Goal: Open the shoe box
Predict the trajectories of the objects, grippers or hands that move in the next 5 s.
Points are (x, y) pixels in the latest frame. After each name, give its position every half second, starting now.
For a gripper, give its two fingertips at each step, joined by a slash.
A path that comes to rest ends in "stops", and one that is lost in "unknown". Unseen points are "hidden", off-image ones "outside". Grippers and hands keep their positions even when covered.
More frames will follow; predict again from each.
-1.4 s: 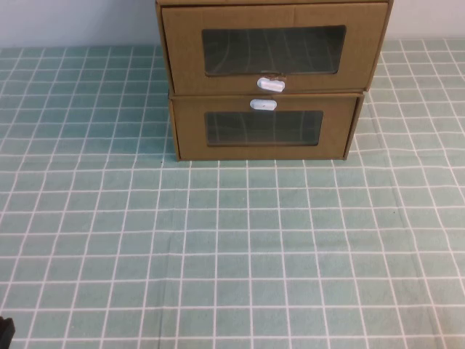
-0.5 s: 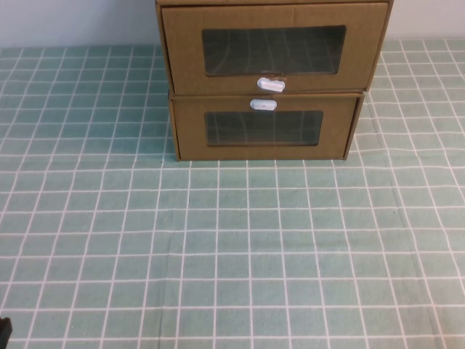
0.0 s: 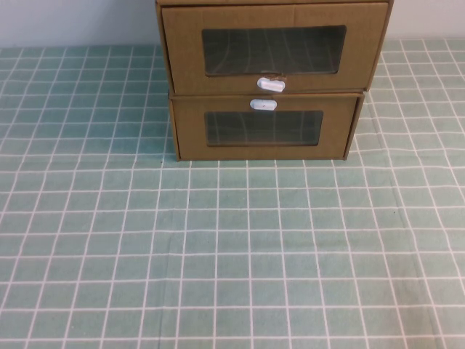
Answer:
brown cardboard shoe box drawer with window: (275, 49) (275, 49) (275, 49) (275, 51) (276, 54) (277, 58) (276, 55) (277, 55) (279, 61) stops
right gripper: outside outside outside outside outside (385, 122)/(381, 137) (367, 113)/(363, 126) (337, 100)/(333, 111) (305, 88)/(300, 101) (291, 83)/(285, 99) (283, 82)/(277, 99)

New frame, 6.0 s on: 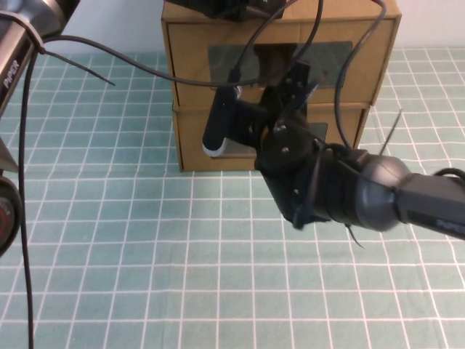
brown cardboard shoe box drawer with window: (280, 64) (287, 83) (292, 101) (290, 110) stops
left gripper: (281, 16)/(284, 7) (282, 16)/(284, 7) (281, 15)/(284, 6) (278, 13)/(281, 5) (272, 7)/(275, 1) outside outside outside outside outside outside
right gripper: (272, 89)/(270, 100) (278, 133)/(276, 144) (282, 173)/(280, 184) (276, 192)/(271, 204) (266, 184)/(253, 201) outside outside outside outside outside outside

